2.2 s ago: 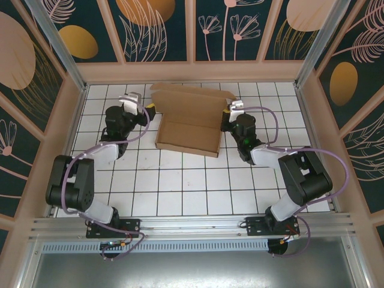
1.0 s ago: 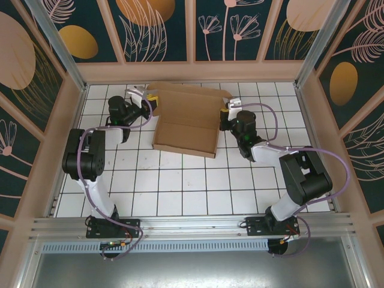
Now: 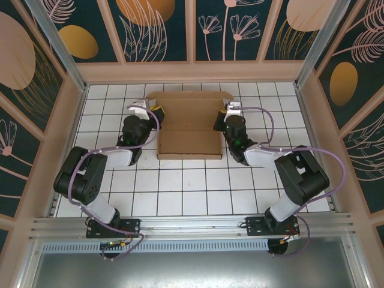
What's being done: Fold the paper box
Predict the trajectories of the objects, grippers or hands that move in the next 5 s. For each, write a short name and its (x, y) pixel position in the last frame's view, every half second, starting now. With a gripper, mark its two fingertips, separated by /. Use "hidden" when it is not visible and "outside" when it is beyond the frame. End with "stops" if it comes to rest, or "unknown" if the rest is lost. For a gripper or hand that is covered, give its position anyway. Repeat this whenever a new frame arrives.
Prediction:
brown cardboard box: (190, 125) (190, 133) (189, 140) (190, 145) (190, 147) (190, 147) (193, 146) (194, 143) (195, 141) stops
robot's left gripper: (156, 107)/(161, 107) (157, 114)/(160, 114) (156, 123)/(160, 122) (156, 130)/(160, 129) (157, 131)/(161, 131) (157, 139)/(161, 139) (157, 143)/(160, 143) (157, 141)/(161, 141) (163, 134)/(172, 134) (158, 139)/(170, 138) (137, 146)/(156, 139)
robot's right gripper: (222, 111)/(222, 111) (223, 121)/(223, 121) (223, 127)/(223, 127) (223, 131)/(223, 131) (223, 134)/(223, 134) (220, 144)/(223, 144) (219, 149)/(229, 147) (214, 160)/(220, 155) (213, 137)/(216, 136) (215, 125)/(220, 124) (214, 128)/(220, 127)

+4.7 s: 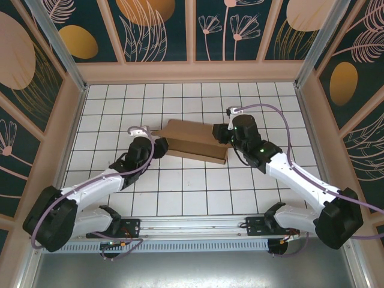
robot's left gripper: (152, 142)/(164, 139) (130, 144)/(150, 137) (154, 110)/(170, 109) (177, 133)/(184, 133) (155, 128)/(170, 125) (155, 139)/(168, 136) (159, 142)/(168, 138) (161, 141)/(169, 138) (167, 142)/(170, 140) stops
robot's right gripper: (215, 126)/(221, 126) (213, 128)/(219, 128) (213, 135)/(217, 135) (217, 150)/(220, 149) (222, 141)/(233, 142) (223, 145)/(234, 147) (223, 144)/(229, 146) (223, 138)/(234, 142) (227, 136)/(237, 144) (227, 137)/(235, 146) (219, 141)/(223, 146)

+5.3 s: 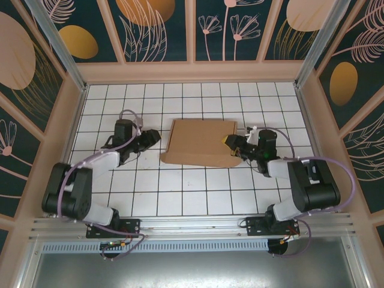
brown cardboard box: (202, 143) (202, 143) (201, 143) (199, 142) (201, 139) (205, 136) (201, 141) (199, 140) (196, 139) (192, 130) (190, 129)
robot's left gripper: (155, 139)/(160, 136) (167, 151)/(174, 142) (174, 154)/(180, 143) (178, 154)/(184, 144) (179, 148)/(184, 139) (167, 132)/(178, 130) (181, 142)/(191, 154) (183, 139)/(190, 153) (184, 141)/(188, 155) (181, 131)/(183, 139) (177, 130)/(179, 137)
robot's right gripper: (223, 140)/(226, 145) (220, 146)/(223, 152) (218, 145)/(221, 151) (215, 147)/(218, 153) (215, 146)/(217, 153) (223, 137)/(226, 144) (220, 140)/(222, 147) (219, 139)/(221, 146) (219, 137)/(220, 145) (216, 133)/(216, 141) (224, 129)/(225, 141)

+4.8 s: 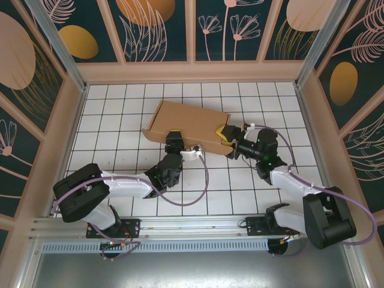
brown cardboard box: (188, 128) (193, 131) (191, 152) (190, 153) (188, 153) (187, 154) (188, 155) stops
robot's left gripper: (178, 130)/(180, 137) (183, 129)/(185, 140) (181, 149)/(183, 161) (183, 148)/(185, 163) (187, 137)/(190, 155) (190, 130)/(195, 148) (182, 113)/(199, 131) (190, 124)/(190, 124) (187, 139)/(187, 139) (184, 147)/(184, 147) (184, 146)/(185, 146)
robot's right gripper: (217, 131)/(217, 142) (245, 113)/(252, 123) (211, 124)/(216, 126) (197, 149)/(198, 149) (200, 146)/(203, 147) (201, 143)/(205, 143) (206, 140)/(209, 141) (217, 140)/(218, 140) (221, 136)/(222, 137) (223, 119)/(229, 120) (224, 139)/(233, 142)

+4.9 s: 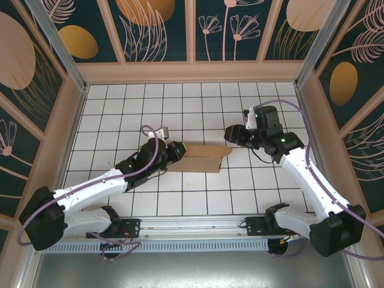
robot's left gripper: (184, 146)/(184, 146) (185, 146)/(185, 146) (186, 145)/(186, 145) (187, 143)/(187, 143) (188, 145)/(188, 145) (188, 144)/(188, 144) (181, 144)/(182, 144) (146, 139)/(146, 138) (145, 143)/(145, 143) (147, 142)/(147, 142) (147, 142)/(148, 141)
robot's right gripper: (225, 134)/(233, 137) (219, 148)/(227, 151) (215, 152)/(223, 156) (215, 152)/(223, 155) (220, 148)/(225, 149) (201, 145)/(202, 146) stops

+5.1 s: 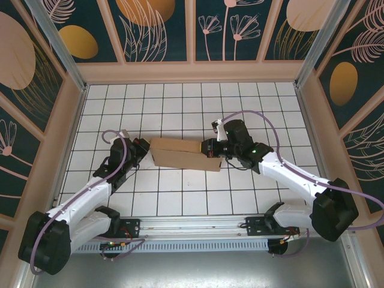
robot's left gripper: (147, 142)/(147, 142) (147, 145)/(147, 145) (143, 147)/(143, 147) (126, 137)/(134, 133) (130, 129)/(141, 130) (138, 130)/(152, 141) (136, 129)/(148, 140) (143, 131)/(153, 140) (147, 132)/(154, 138) (150, 129)/(159, 138) (145, 122)/(156, 130)
robot's right gripper: (200, 148)/(200, 148) (199, 148)/(200, 148) (198, 149)/(200, 148) (198, 139)/(208, 136) (217, 146)/(229, 138) (224, 152)/(234, 141) (225, 153)/(235, 141) (223, 145)/(234, 135) (222, 147)/(232, 138) (230, 150)/(238, 138) (230, 152)/(236, 142)

